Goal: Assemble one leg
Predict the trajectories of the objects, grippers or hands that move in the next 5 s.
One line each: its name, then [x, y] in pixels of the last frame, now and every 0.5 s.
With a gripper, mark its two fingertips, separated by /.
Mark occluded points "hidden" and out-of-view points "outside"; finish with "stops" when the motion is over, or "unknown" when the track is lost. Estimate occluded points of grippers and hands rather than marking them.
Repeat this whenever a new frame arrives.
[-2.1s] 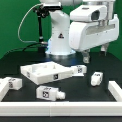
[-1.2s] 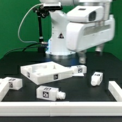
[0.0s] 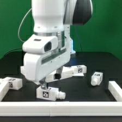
white table leg: [51, 93] [51, 93] [50, 93] [44, 93] [32, 92] stops
gripper: [45, 89]/[56, 81] [46, 91]/[57, 82] [42, 94]/[48, 89] [35, 93]/[39, 90] [23, 92]/[27, 89] [20, 78]/[31, 72] [25, 67]/[38, 63] [21, 67]/[36, 64] [21, 69]/[36, 65] [22, 79]/[37, 75] [27, 78]/[32, 76]

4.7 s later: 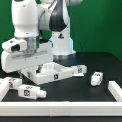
white square tabletop: [47, 73] [50, 71] [53, 70] [64, 72] [69, 76] [73, 85] [82, 89] [86, 90] [90, 92] [92, 93] [93, 93]
white table leg: [97, 79] [97, 79] [97, 79] [97, 79] [97, 79] [98, 79] [105, 78] [108, 78] stops
gripper: [23, 79]/[35, 75] [29, 77]/[30, 77] [27, 73]/[29, 73] [44, 74]/[45, 74] [46, 76]/[47, 76] [44, 88]/[46, 87] [60, 90]/[61, 90] [59, 90]/[61, 90] [61, 95]/[62, 95] [63, 97]/[65, 97] [57, 87]/[74, 86]

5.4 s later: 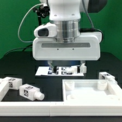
gripper: [57, 72]/[77, 72] [57, 73]/[77, 73] [61, 63]/[79, 63] [63, 62]/[82, 62] [67, 56]/[84, 53] [74, 60]/[84, 56] [77, 61]/[81, 56] [76, 64]/[75, 59] [75, 71]/[75, 65] [75, 73]/[75, 69] [73, 71]/[74, 69]

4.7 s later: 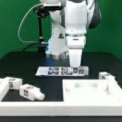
white table leg: [79, 71] [74, 72] [72, 72] [71, 74] [71, 74] [71, 74] [71, 74] [72, 74] [73, 73] [77, 68] [87, 67]
gripper: [75, 72]/[75, 70] [68, 71]/[72, 70] [66, 72]/[72, 71] [67, 72]/[74, 71] [65, 66]/[80, 63] [67, 65]/[83, 62] [62, 72]/[78, 68] [65, 74]/[81, 72] [69, 74]/[77, 73] [73, 62]/[80, 61] [77, 58]/[85, 57]

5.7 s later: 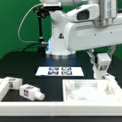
white table leg: [102, 66] [96, 69] [118, 77] [118, 82] [115, 82] [114, 85] stops
gripper: [97, 62]/[106, 61] [91, 65]/[101, 64] [112, 70]/[121, 69] [113, 76]/outside [108, 75]/[118, 74] [109, 79]/[118, 78] [107, 80]/[119, 79] [102, 81]/outside [102, 81]/outside [109, 80]/[120, 79] [110, 80]/[120, 81]

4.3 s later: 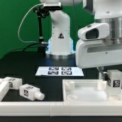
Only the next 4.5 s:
white table leg: [114, 85] [114, 85] [115, 85] [116, 86] [116, 86] [116, 86] [114, 86] [112, 86] stops
gripper: [105, 81]/outside [110, 79]/[121, 80] [114, 80]/[121, 82] [109, 79]/outside [107, 80]/outside [105, 82]/outside [109, 82]/[120, 82] [110, 81]/[118, 83] [111, 81]/[117, 83] [102, 81]/outside

